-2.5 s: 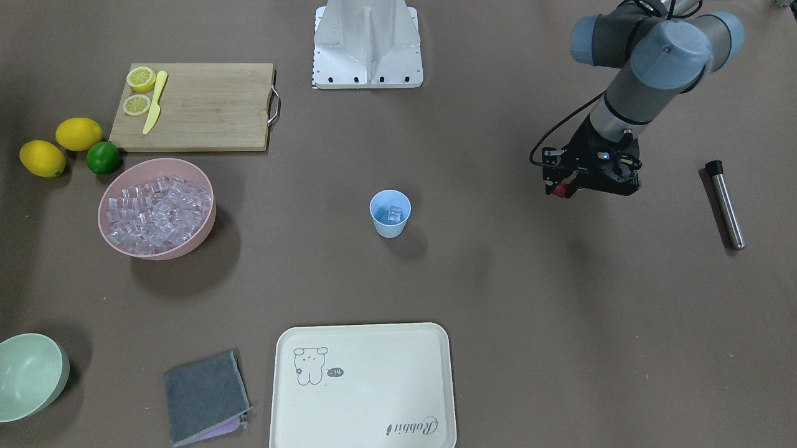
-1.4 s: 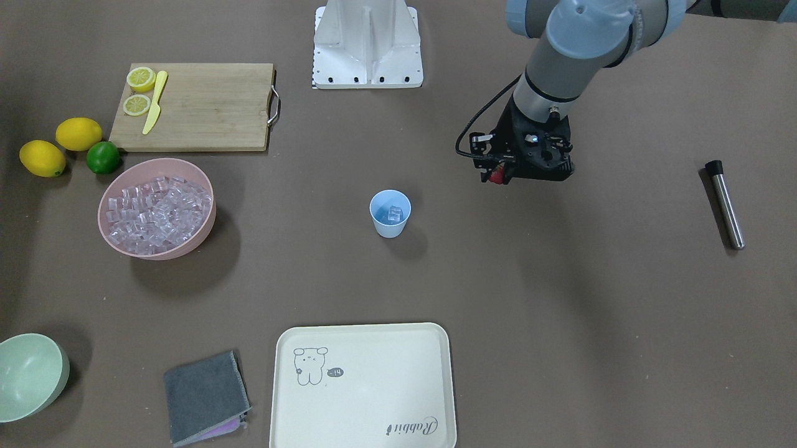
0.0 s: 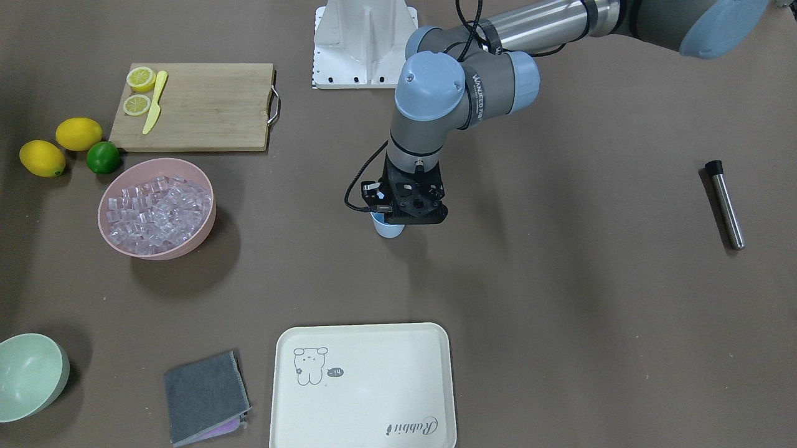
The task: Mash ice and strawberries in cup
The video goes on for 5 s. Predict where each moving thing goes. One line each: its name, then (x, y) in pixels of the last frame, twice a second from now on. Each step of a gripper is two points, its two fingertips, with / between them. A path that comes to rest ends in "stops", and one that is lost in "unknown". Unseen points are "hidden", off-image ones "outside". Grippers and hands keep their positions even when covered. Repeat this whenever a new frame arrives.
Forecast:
robot's left gripper: (407, 220)/(390, 220) (403, 214)/(386, 214) (409, 203)/(379, 204) (481, 202)/(437, 203) (599, 226)/(554, 225) (701, 237)/(656, 235) (766, 243)/(721, 239) (774, 234)/(731, 231) (767, 230)/(729, 229) (756, 226)/(723, 225) (740, 223)/(719, 222)

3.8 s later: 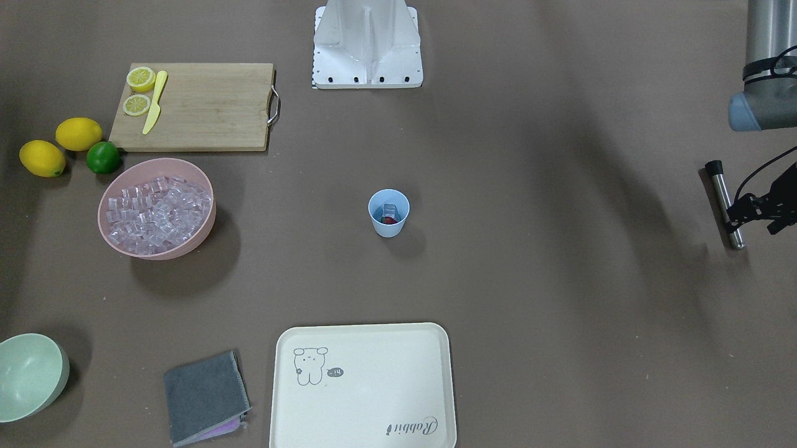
steel muddler with black tip: (725, 204) (724, 204) (723, 204) (722, 204) (696, 218) (622, 207) (520, 182) (431, 162) (420, 170) (408, 178) (398, 186)
robot's left gripper: (771, 231)/(731, 229) (760, 228)/(726, 227) (747, 223)/(718, 222) (733, 224)/(721, 223) (712, 237)/(700, 234) (654, 247)/(642, 241) (528, 216)/(516, 205) (417, 163)/(408, 149) (386, 145)/(377, 128) (390, 167)/(380, 152) (404, 192)/(393, 179)

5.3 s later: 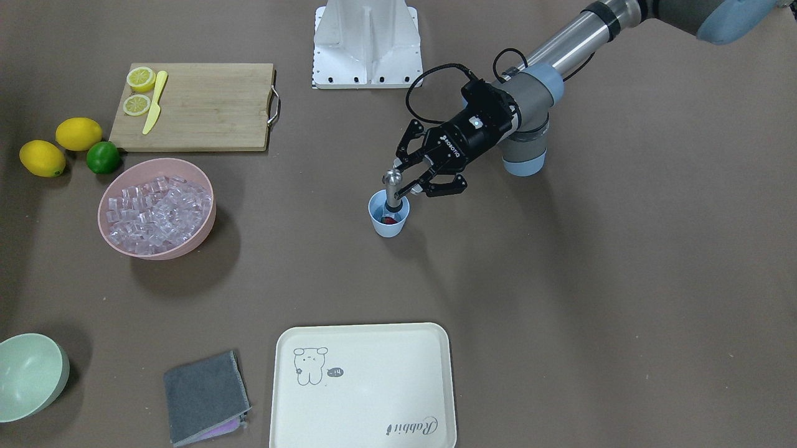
steel muddler with black tip: (394, 192) (385, 190) (382, 188) (386, 186) (388, 189) (389, 192) (390, 194) (389, 193) (388, 192) (397, 192) (417, 192)
robot's left gripper: (396, 197)/(385, 184) (382, 195)/(372, 183) (380, 192)/(371, 180) (391, 191)/(381, 179) (394, 197)/(384, 185) (392, 197)/(382, 186) (394, 199)/(383, 186) (391, 199)/(381, 187) (388, 198)/(378, 186) (393, 197)/(382, 184) (404, 198)/(392, 186)

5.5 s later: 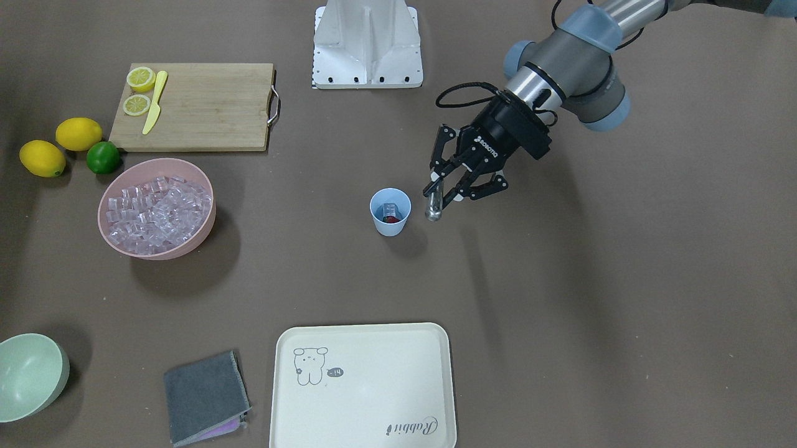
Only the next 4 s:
steel muddler with black tip: (436, 193) (536, 192) (627, 201) (699, 203) (733, 208) (724, 214) stops
robot's left gripper: (439, 209)/(427, 198) (535, 216)/(524, 210) (671, 234)/(660, 233) (745, 231)/(734, 231) (756, 224)/(740, 223) (776, 227)/(735, 225) outside/(779, 230) outside outside

